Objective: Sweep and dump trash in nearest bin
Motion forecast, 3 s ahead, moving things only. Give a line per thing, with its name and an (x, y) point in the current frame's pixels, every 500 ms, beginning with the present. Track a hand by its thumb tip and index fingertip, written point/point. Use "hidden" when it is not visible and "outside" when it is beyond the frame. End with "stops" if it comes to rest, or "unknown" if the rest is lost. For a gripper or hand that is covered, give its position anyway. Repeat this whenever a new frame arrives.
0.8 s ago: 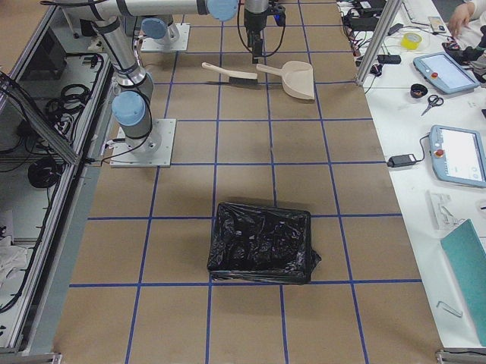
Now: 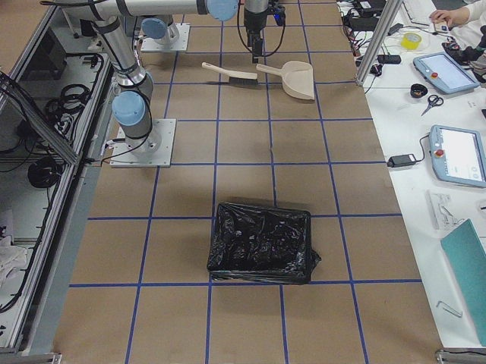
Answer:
human hand: (436, 21)/(430, 17) (446, 21)/(440, 19) (455, 21)/(451, 20) (460, 22)/(456, 22) (459, 24)/(454, 23) (458, 26)/(453, 25) (457, 28)/(453, 26)

